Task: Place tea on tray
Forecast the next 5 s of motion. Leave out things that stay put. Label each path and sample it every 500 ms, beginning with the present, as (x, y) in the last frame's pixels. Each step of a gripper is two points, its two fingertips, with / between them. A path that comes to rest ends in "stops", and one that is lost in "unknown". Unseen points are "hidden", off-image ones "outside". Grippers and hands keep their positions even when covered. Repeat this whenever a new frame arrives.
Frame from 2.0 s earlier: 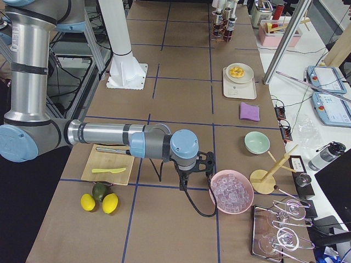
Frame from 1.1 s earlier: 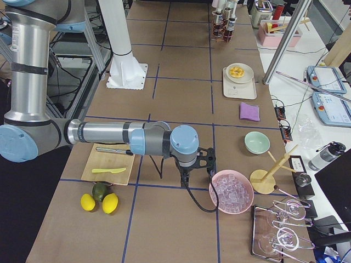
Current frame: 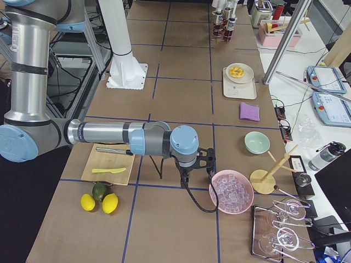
robot's left gripper: outside outside outside/(203, 0) (208, 1)/(208, 5) (213, 1)/(213, 5) (215, 5)/(216, 9) (219, 6)/(219, 11) (219, 8)/(219, 13) (220, 10)/(220, 14) stops
robot's right gripper: (187, 162)/(186, 182) (187, 161)/(186, 182) (188, 160)/(187, 180) (190, 158)/(190, 178) stops

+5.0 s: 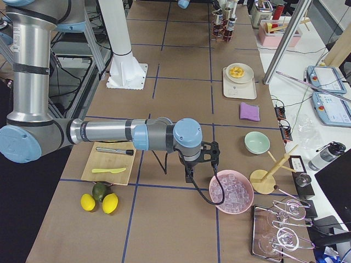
dark tea bottle with white cap: (218, 24) (219, 14) (217, 9) (215, 4) (206, 11) (198, 26) (194, 41) (191, 56) (190, 63) (190, 67) (190, 68)
robot's left gripper: (220, 11)/(221, 13) (222, 4)/(222, 5) outside outside outside (198, 16)/(198, 18) (193, 35)/(193, 37) (195, 45)/(195, 47) (193, 51)/(193, 53) (193, 54)/(193, 56) (194, 54)/(194, 56)

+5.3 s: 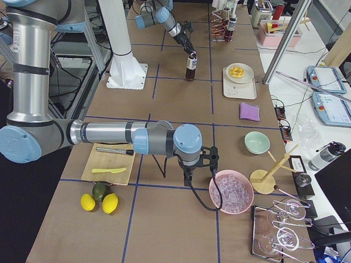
robot's left gripper: (194, 54)/(194, 57) (193, 49)/(193, 56) (199, 39)/(198, 45) (200, 28)/(199, 33) (199, 17)/(197, 24) (199, 5)/(196, 13) outside/(194, 4) outside outside stops
robot's right gripper: (190, 160)/(189, 181) (190, 160)/(189, 180) (192, 156)/(191, 177) (195, 149)/(195, 169) (207, 122)/(208, 140) (210, 91)/(211, 106) (202, 62)/(201, 75) (193, 46)/(192, 56) (192, 43)/(190, 51) (193, 47)/(192, 54) (194, 50)/(193, 57)

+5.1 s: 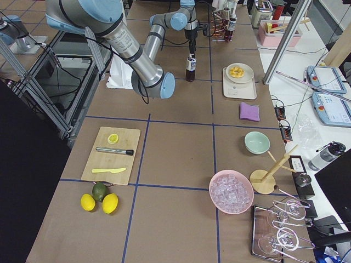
dark tea bottle with white cap: (191, 68) (191, 68) (191, 68) (191, 68) (192, 66) (198, 62) (217, 66) (233, 72) (242, 76) (241, 78) (241, 80)
robot's right gripper: (194, 51)/(193, 58) (194, 53)/(193, 59) (193, 55)/(193, 60) (193, 55)/(193, 60) (193, 55)/(193, 57) (199, 49)/(199, 52) (219, 52)/(219, 55) (239, 59)/(240, 62) (246, 62)/(247, 65) (247, 65)/(248, 68) (244, 66)/(245, 70)

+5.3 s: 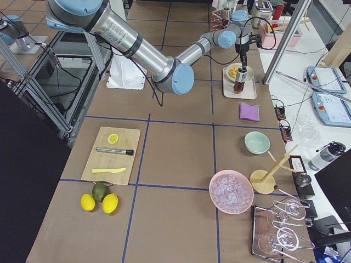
robot's right gripper: (244, 66)/(244, 70) (244, 67)/(245, 71) (245, 68)/(245, 72) (245, 63)/(246, 72) (236, 53)/(237, 64) (212, 66)/(215, 77) (200, 98)/(205, 111) (192, 130)/(198, 147) (190, 151)/(194, 171) (191, 168)/(193, 189) (192, 170)/(193, 190)

